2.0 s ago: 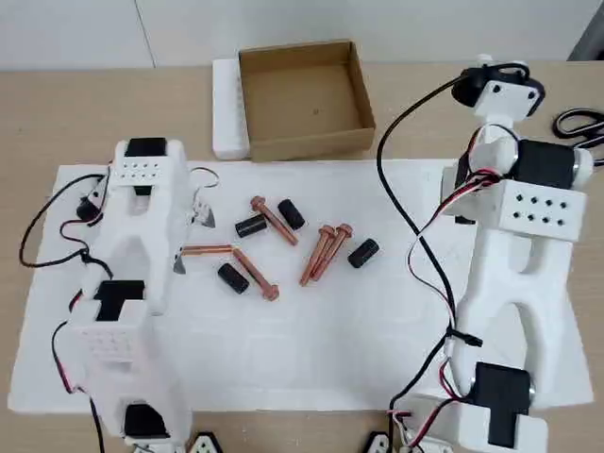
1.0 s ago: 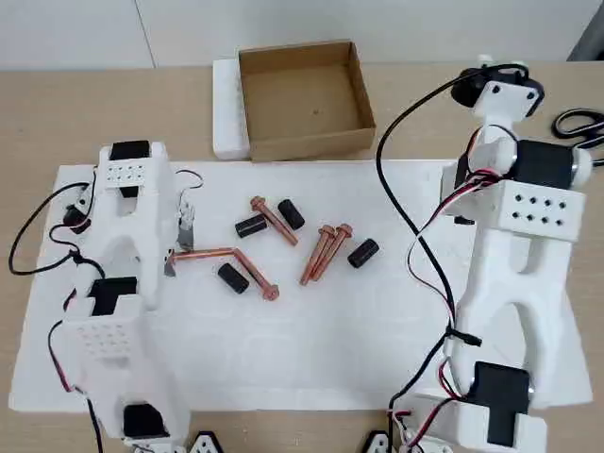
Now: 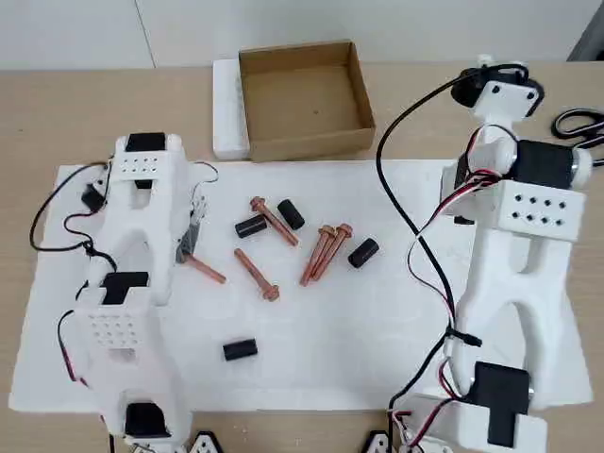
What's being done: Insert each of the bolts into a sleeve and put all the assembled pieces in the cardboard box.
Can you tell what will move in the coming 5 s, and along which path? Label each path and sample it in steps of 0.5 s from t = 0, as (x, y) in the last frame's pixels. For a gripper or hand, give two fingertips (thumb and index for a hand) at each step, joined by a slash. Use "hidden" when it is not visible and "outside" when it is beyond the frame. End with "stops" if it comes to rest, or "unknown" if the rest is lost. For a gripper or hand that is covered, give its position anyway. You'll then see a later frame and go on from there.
copper bolt: (200, 266) (185, 242) (195, 208) (224, 193) (223, 191) (253, 195) (296, 160) (331, 147) (355, 156) (356, 169) (346, 177)
black sleeve: (465, 213) (465, 213) (465, 213) hidden (428, 201) (410, 225) (408, 229) (397, 230) (379, 232) (372, 237) (371, 237)
black sleeve: (240, 349) (253, 428) hidden hidden hidden hidden hidden hidden hidden hidden hidden
left gripper: (179, 262)/(188, 253) (175, 231)/(187, 229) (191, 190)/(203, 190) (222, 173)/(235, 175) (221, 170)/(233, 172) (252, 173)/(264, 176) (294, 139)/(308, 143) (328, 127)/(346, 132) (352, 137)/(371, 143) (351, 148)/(372, 154) (340, 157)/(360, 163)
right gripper: (454, 210)/(477, 212) (454, 210)/(477, 212) (454, 210)/(477, 212) (434, 194)/(459, 195) (416, 197)/(441, 196) (400, 211)/(423, 214) (395, 216)/(420, 220) (382, 220)/(409, 222) (364, 224)/(391, 224) (356, 230)/(383, 227) (355, 230)/(383, 228)

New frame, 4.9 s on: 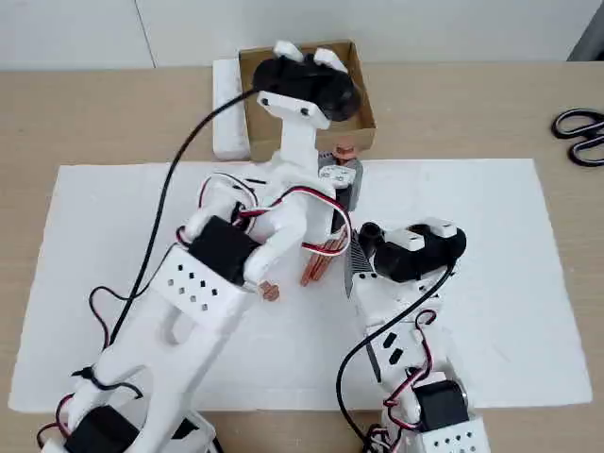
copper bolt: (340, 175) (365, 184) (366, 188) (367, 196) (368, 200) (369, 208) (369, 220) (370, 224) (369, 159) (369, 94) (345, 87)
black sleeve: (371, 237) (373, 239) (373, 239) (373, 242) (372, 243) (372, 243) (371, 243) (370, 230) (369, 163) (369, 96) (345, 89)
left gripper: (333, 155)/(354, 160) (359, 166)/(380, 172) (359, 169)/(381, 176) (362, 178)/(382, 186) (363, 182)/(383, 190) (363, 190)/(382, 199) (362, 198)/(386, 209) (345, 194)/(389, 214) (269, 171)/(318, 183) (193, 147)/(247, 153) (175, 145)/(228, 148)
right gripper: (355, 230)/(383, 227) (356, 231)/(384, 228) (356, 232)/(384, 229) (357, 233)/(384, 231) (357, 234)/(383, 232) (357, 235)/(383, 233) (357, 235)/(383, 233) (356, 222)/(382, 220) (356, 158)/(381, 155) (356, 94)/(380, 90) (333, 87)/(356, 83)

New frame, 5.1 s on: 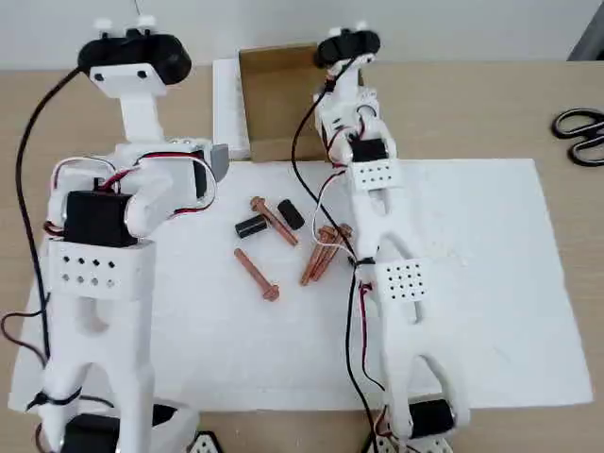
copper bolt: (340, 85) (341, 90) (348, 100) (354, 107) (356, 109) (348, 100) (332, 85) (317, 70) (315, 78) (313, 87) (311, 95)
black sleeve: (341, 88) (342, 92) hidden hidden (358, 113) (349, 104) (333, 89) (318, 74) (316, 82) (314, 90) (311, 98)
cardboard box: (306, 100) (307, 101) (313, 95) (319, 92) (321, 92) (310, 84) (291, 71) (272, 58) (269, 69) (266, 81) (263, 93)
left gripper: (172, 144)/(225, 147) (173, 146)/(226, 149) (175, 165)/(229, 171) (176, 206)/(229, 214) (177, 254)/(226, 261) (184, 279)/(229, 286) (194, 288)/(235, 297) (205, 298)/(241, 307) (205, 298)/(241, 309) stops
right gripper: (328, 85)/(351, 81) (325, 82)/(364, 75) (320, 45)/(380, 34) (339, 72)/(408, 63) (375, 156)/(447, 149) (391, 199)/(456, 194) (394, 217)/(446, 213) (397, 235)/(435, 232) (397, 248)/(438, 245) (397, 260)/(441, 259) (396, 273)/(444, 272)
human hand: outside outside outside outside outside outside outside (325, 77)/(340, 68) (331, 155)/(331, 139) (337, 232)/(322, 210) (343, 310)/(313, 281)

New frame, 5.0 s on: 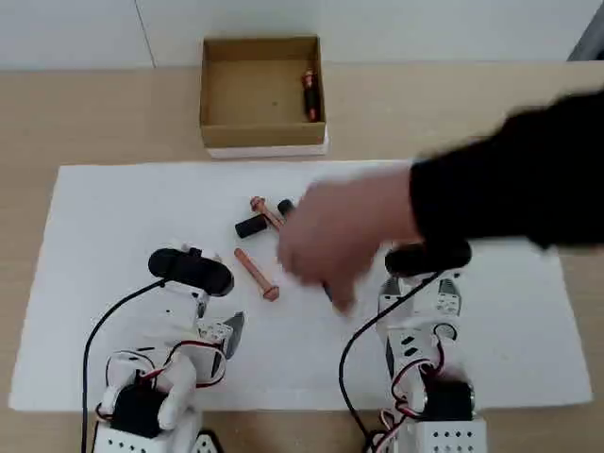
black sleeve: (329, 288) (310, 281) (290, 274) (275, 269) stops
left gripper: (207, 298)/(243, 312) (194, 281)/(230, 290) (181, 263)/(218, 268) (166, 248)/(204, 249) (145, 241)/(184, 241) (123, 234)/(163, 234) (127, 230)/(167, 230) (138, 227)/(178, 228) (147, 226)/(188, 228) (152, 232)/(191, 235) (152, 233)/(191, 236)
right gripper: (396, 273)/(444, 272) (396, 273)/(444, 272) (396, 273)/(444, 272) (400, 271)/(447, 271) (417, 265)/(465, 265) (434, 259)/(483, 260) (415, 244)/(461, 243) (386, 227)/(428, 225) (357, 218)/(395, 213) (331, 238)/(369, 229) (326, 241)/(365, 237)

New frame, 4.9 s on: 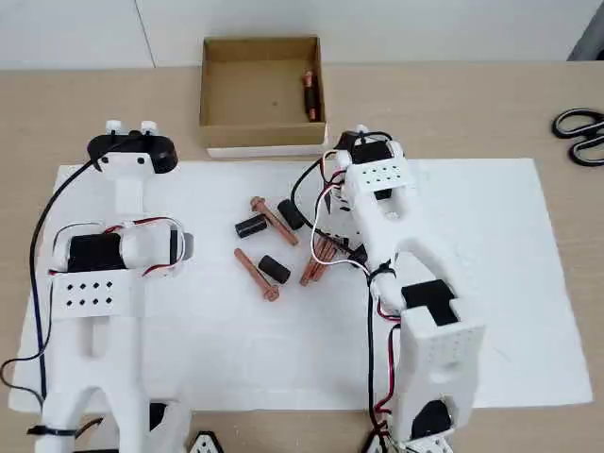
black sleeve: (363, 253) (361, 253) (359, 252) (367, 248) (370, 253) (373, 252) (376, 252) (375, 241) (376, 243) (378, 243) (390, 212)
left gripper: (152, 233)/(191, 236) (152, 233)/(191, 236) (152, 233)/(191, 236) (152, 233)/(191, 236) (152, 234)/(191, 237) (152, 234)/(191, 237) (152, 234)/(191, 237) (154, 236)/(192, 239) (155, 238)/(192, 241) (156, 238)/(193, 242) (193, 227)/(229, 235)
right gripper: (325, 241)/(364, 236) (332, 242)/(369, 240) (344, 238)/(375, 245) (350, 231)/(381, 241) (352, 236)/(384, 245) (355, 237)/(385, 245) (361, 238)/(387, 243) (359, 229)/(385, 234) (363, 237)/(387, 239) (367, 239)/(389, 240) (379, 208)/(401, 208)

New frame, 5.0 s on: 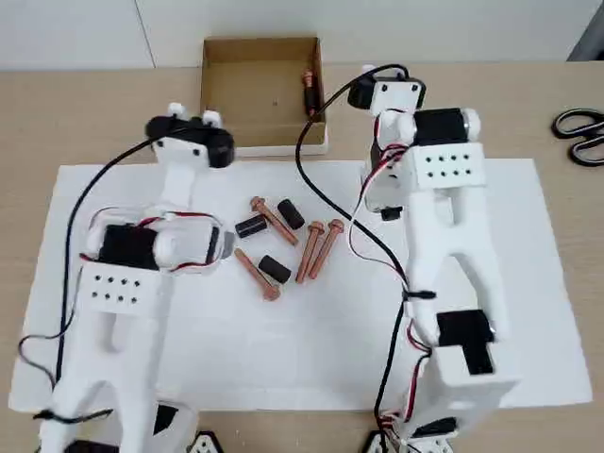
black sleeve: (275, 269) (275, 269) (275, 269) (275, 269) (275, 269) (276, 270) (272, 267) (266, 261) stops
black sleeve: (391, 210) (445, 207) (463, 207) (462, 210) (462, 210) (462, 210) (461, 207) (458, 202) hidden (397, 206) (386, 222)
copper bolt: (310, 252) (310, 252) (310, 252) (310, 252) (309, 252) (305, 252) (298, 232) (292, 192) (266, 155) (253, 183) (242, 190)
left gripper: (196, 226)/(232, 234) (261, 230)/(292, 235) (291, 233)/(320, 241) (302, 236)/(330, 247) (295, 238)/(322, 247) (297, 238)/(318, 245) (295, 217)/(308, 220) (291, 173)/(304, 177) (265, 133)/(278, 136) (252, 160)/(265, 163) (239, 165)/(254, 168)
right gripper: (379, 206)/(402, 206) (434, 203)/(456, 205) (452, 204)/(474, 206) (451, 206)/(474, 209) (451, 206)/(474, 209) (451, 206)/(474, 209) (450, 203)/(472, 206) (447, 199)/(469, 201) (436, 185)/(460, 187) (383, 205)/(409, 200) (372, 214)/(398, 211)

